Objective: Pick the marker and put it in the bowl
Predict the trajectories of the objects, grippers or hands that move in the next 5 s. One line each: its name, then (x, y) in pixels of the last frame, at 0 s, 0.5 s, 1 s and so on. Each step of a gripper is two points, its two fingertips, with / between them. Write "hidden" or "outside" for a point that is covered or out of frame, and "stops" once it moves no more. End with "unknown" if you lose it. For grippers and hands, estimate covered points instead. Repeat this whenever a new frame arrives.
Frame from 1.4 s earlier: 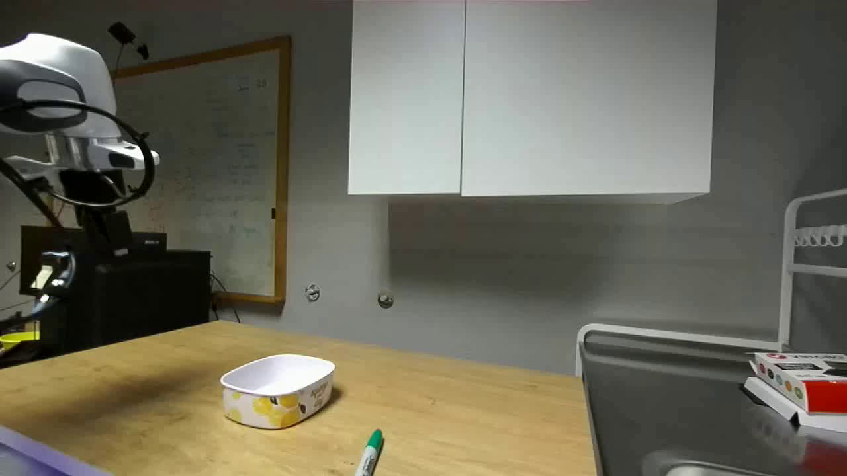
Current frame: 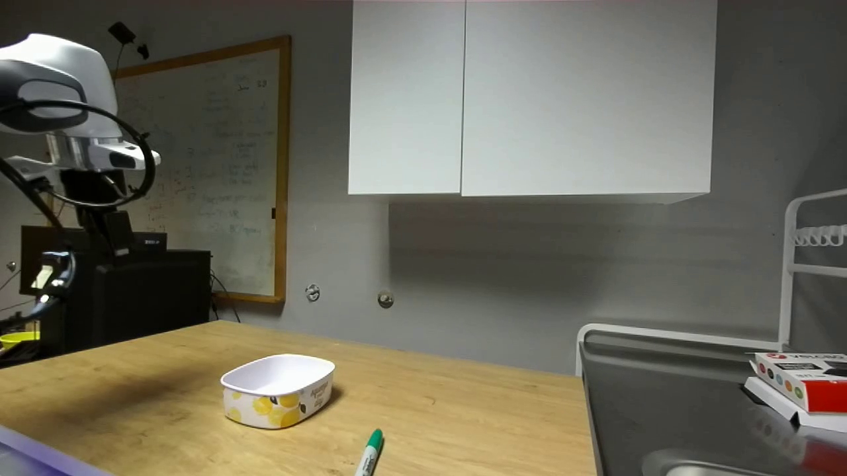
gripper: (121, 264)/(101, 250) (148, 272)/(132, 259) (197, 303)/(189, 289) (222, 346)/(222, 327) (235, 396)/(242, 373) (290, 403)/(291, 380) (326, 425)/(310, 398) (342, 461)/(311, 435) (377, 464)/(338, 442) (403, 450)/(354, 436) (393, 466)/(340, 452)

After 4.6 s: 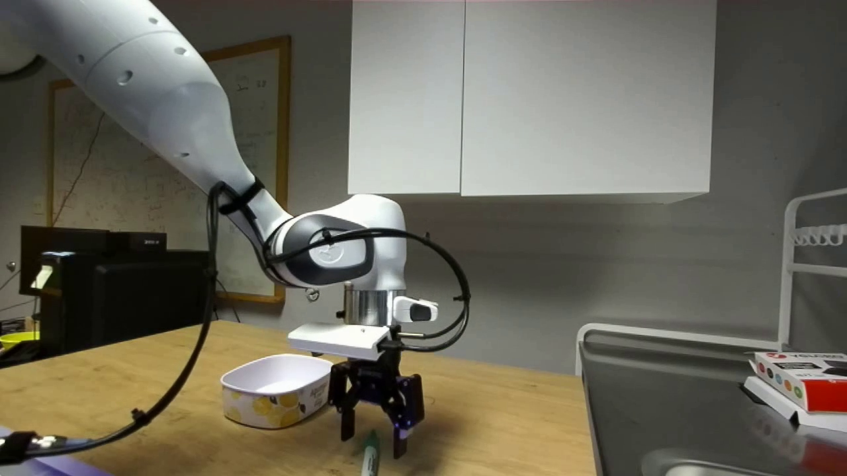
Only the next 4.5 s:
green-capped marker: (371, 457) (371, 457) (376, 459) (355, 419) (330, 374) (293, 299) (273, 283) (278, 327) (285, 352) hidden
gripper: (400, 457)/(350, 442) (396, 463)/(343, 450) (393, 466)/(365, 461) (380, 457)/(367, 454) (349, 384)/(339, 381) (305, 299)/(299, 296) (281, 276)/(278, 273) (289, 329)/(288, 326) (295, 358)/(294, 354) (291, 362)/(287, 351)

